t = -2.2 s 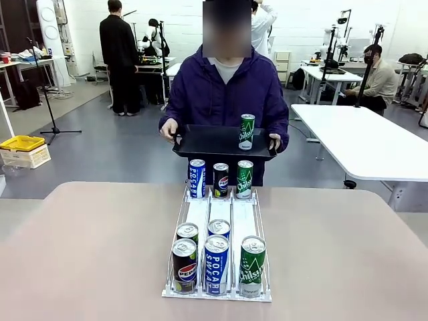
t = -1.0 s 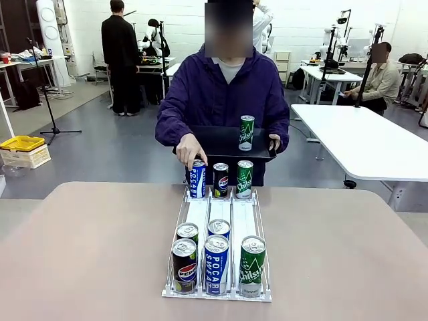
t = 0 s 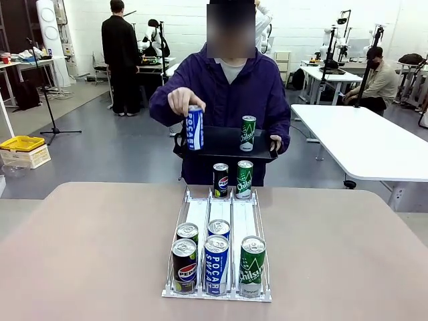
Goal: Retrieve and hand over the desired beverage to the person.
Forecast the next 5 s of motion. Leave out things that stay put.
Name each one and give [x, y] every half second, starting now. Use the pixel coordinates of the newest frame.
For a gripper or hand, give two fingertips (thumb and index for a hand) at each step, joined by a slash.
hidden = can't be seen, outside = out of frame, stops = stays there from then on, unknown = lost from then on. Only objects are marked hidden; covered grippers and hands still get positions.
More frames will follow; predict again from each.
blue Pocari Sweat can: [195, 128] [195, 122] [195, 121] [197, 141] [199, 171] [198, 179] stops
human hand on the left: [204, 110]/[186, 115] [204, 105]/[185, 109] [204, 103]/[186, 108] [206, 124]/[189, 130] [200, 148]/[186, 157] [179, 140]/[167, 152] [169, 136]/[167, 144] [170, 136]/[167, 145] [171, 134]/[169, 143] [175, 129]/[172, 138] [177, 127]/[175, 137]
human hand on the right: [271, 137]/[277, 150] [271, 137]/[277, 149] [272, 136]/[278, 149] [271, 136]/[277, 149] [270, 136]/[276, 148] [269, 136]/[275, 148] [263, 137]/[269, 148] [263, 136]/[269, 148] [265, 133]/[272, 145] [269, 130]/[276, 141] [271, 129]/[278, 140]
robot's left gripper: outside outside outside outside outside outside outside outside [10, 102]/[9, 104] [126, 158]/[101, 154] [182, 178]/[144, 169]

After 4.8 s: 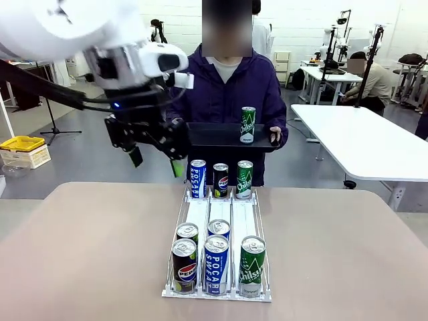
robot's left gripper: [174, 172]/[138, 164] [182, 178]/[144, 170] [185, 179]/[147, 171] [200, 203]/[157, 194] [216, 234]/[171, 227] [233, 236]/[190, 231] [237, 239]/[195, 234] [235, 241]/[194, 237] [235, 249]/[195, 244] [233, 252]/[193, 246] [233, 254]/[193, 248]

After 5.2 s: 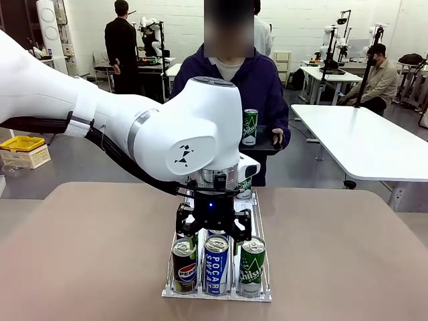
blue Pocari Sweat can: [216, 265] [216, 265] [215, 265] [214, 235] [217, 159] [219, 152] [221, 150] [220, 150] [218, 147] [216, 144] [211, 140]
blue Pocari Sweat can: [218, 247] [218, 247] [218, 247] [218, 253] [217, 265] stops
green Chilsung can: [249, 127] [250, 127] [251, 128] [251, 127] [249, 126] [251, 123] [253, 127] [255, 144] [253, 145] stops
black serving tray: [229, 138] [230, 139] [230, 139] [230, 139] [229, 138] [228, 136] [227, 143] [225, 161] [223, 162] stops
human hand on the left: outside outside outside outside [177, 128]/[175, 138] [173, 126]/[169, 135] [165, 133]/[160, 142] [159, 146]/[154, 155] [157, 147]/[153, 157] [156, 148]/[152, 158] [154, 149]/[150, 159]
human hand on the right: [274, 131]/[280, 143] [274, 131]/[281, 143] [274, 131]/[281, 143] [274, 131]/[281, 143] [274, 130]/[282, 143] [281, 128]/[287, 143] [286, 130]/[293, 145] [288, 147]/[296, 159] [286, 147]/[294, 160] stops
robot's left gripper: [226, 254]/[202, 251] [218, 254]/[213, 253] [227, 255]/[204, 251] [225, 226]/[198, 221] [230, 142]/[199, 140] [233, 127]/[204, 126] [235, 128]/[206, 127] [234, 128]/[205, 127] [234, 128]/[205, 127] [234, 128]/[205, 127] [222, 115]/[197, 116]

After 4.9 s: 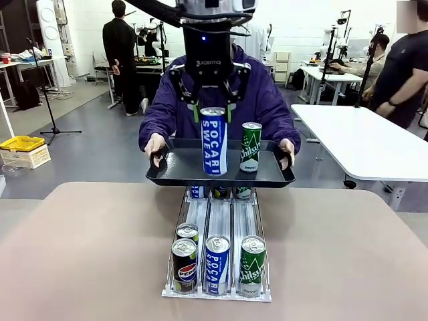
blue Pocari Sweat can: [214, 141] [199, 135] [184, 128] [185, 130] [187, 137] [189, 142] [191, 146] [189, 147] [191, 140] [194, 124] [197, 116]
green Chilsung can: [250, 147] [251, 147] [252, 147] [251, 147] [252, 147] [252, 147] [253, 146] [251, 147] [251, 141] [248, 126] [245, 118]
black serving tray: [221, 163] [221, 164] [221, 165] [220, 164] [222, 164] [223, 163] [223, 162] [222, 164] [222, 156] [222, 140] [222, 131]
human hand on the left: [154, 149]/[150, 159] [154, 148]/[150, 159] [154, 148]/[150, 159] [154, 147]/[149, 159] [155, 148]/[150, 159] [156, 148]/[152, 159] [158, 148]/[153, 159] [157, 149]/[152, 159] [159, 142]/[155, 152] [164, 127]/[159, 138] [166, 120]/[163, 131]
human hand on the right: [283, 147]/[292, 162] [284, 147]/[293, 163] [285, 148]/[294, 163] [284, 147]/[293, 163] [285, 148]/[294, 163] [285, 147]/[295, 162] [286, 146]/[295, 161] [284, 148]/[293, 163] [281, 141]/[290, 156] [275, 127]/[283, 140] [270, 120]/[276, 132]
robot's left gripper: [226, 121]/[200, 121] [201, 101]/[180, 101] [193, 114]/[174, 114] [194, 116]/[174, 116] [196, 122]/[177, 122] [199, 130]/[180, 130] [201, 129]/[179, 129] [206, 126]/[174, 126] [204, 124]/[172, 122] [188, 121]/[153, 115] [169, 134]/[133, 129]

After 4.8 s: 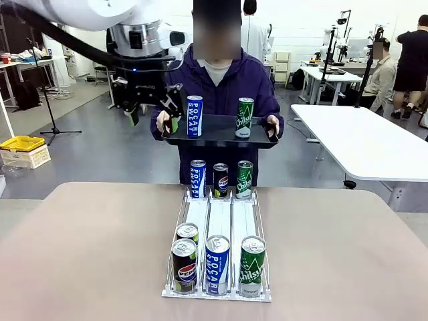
blue Pocari Sweat can: [195, 116] [201, 116] [234, 115] [278, 115] [310, 116] [335, 123] [356, 131] [377, 138] [385, 142] stops
green Chilsung can: [244, 118] [247, 117] [273, 114] [299, 107] [310, 106] [324, 112] [341, 119] [360, 125] [366, 130] stops
black serving tray: [221, 132] [224, 130] [253, 127] [287, 122] [303, 123] [323, 129] [347, 136] [366, 142] [373, 145] stops
human hand on the left: [165, 120]/[161, 131] [168, 121]/[167, 130] [207, 120]/[209, 133] [256, 123]/[261, 134] [300, 129]/[300, 136] [333, 140]/[329, 145] [360, 149]/[355, 155] [382, 155]/[380, 162] [391, 159]/[387, 165] stops
human hand on the right: [270, 120]/[276, 133] [270, 120]/[276, 130] [281, 114]/[291, 123] [283, 106]/[293, 110] [290, 106]/[301, 107] [304, 113]/[312, 116] [322, 120]/[328, 123] [340, 125]/[346, 127] [344, 128]/[350, 130] stops
robot's left gripper: [174, 130]/[138, 125] [169, 135]/[134, 130] [170, 135]/[134, 130] [170, 135]/[134, 130] [168, 130]/[133, 127] [91, 92]/[73, 106] [18, 88]/[22, 103] [9, 88]/[13, 98] [18, 93]/[19, 100] stops

